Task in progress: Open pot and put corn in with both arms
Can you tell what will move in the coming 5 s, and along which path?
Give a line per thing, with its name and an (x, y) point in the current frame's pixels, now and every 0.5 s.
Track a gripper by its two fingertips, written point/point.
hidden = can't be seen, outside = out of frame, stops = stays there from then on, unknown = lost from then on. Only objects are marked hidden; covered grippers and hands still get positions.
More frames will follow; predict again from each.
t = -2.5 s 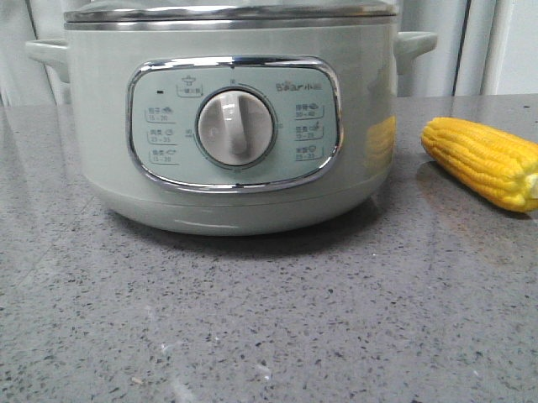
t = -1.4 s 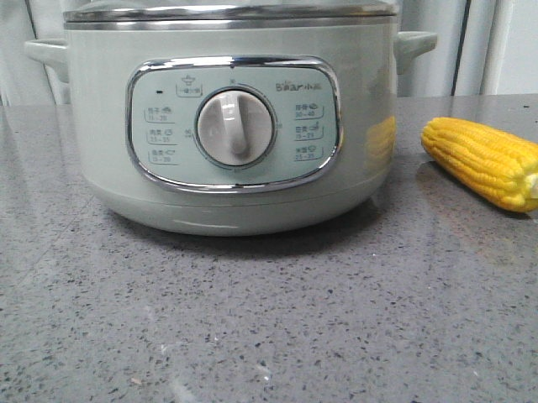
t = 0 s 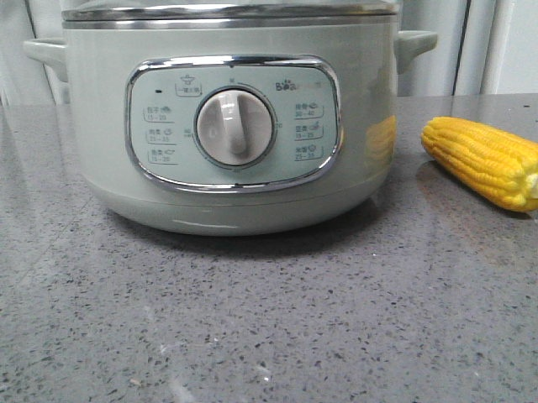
right gripper: outside outside outside outside outside outside outside (478, 175)/(531, 160) (492, 174)/(535, 160) outside outside

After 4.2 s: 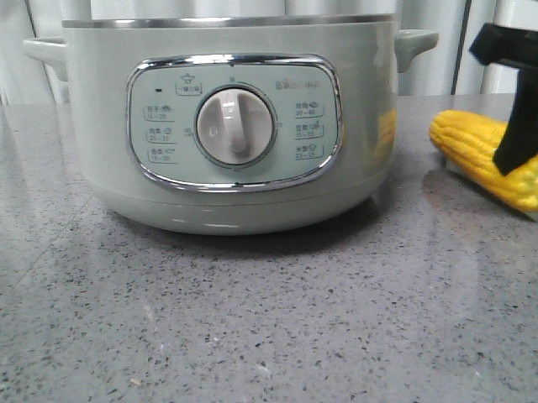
glass pot lid: hidden hidden hidden (3, 135) (8, 173) (21, 201) (21, 205) stops
yellow corn cob: (498, 161) hidden hidden hidden (216, 16) hidden hidden hidden hidden hidden hidden
right gripper: (501, 173)/(536, 160) outside outside outside (319, 16)/(251, 1) outside outside outside outside outside outside

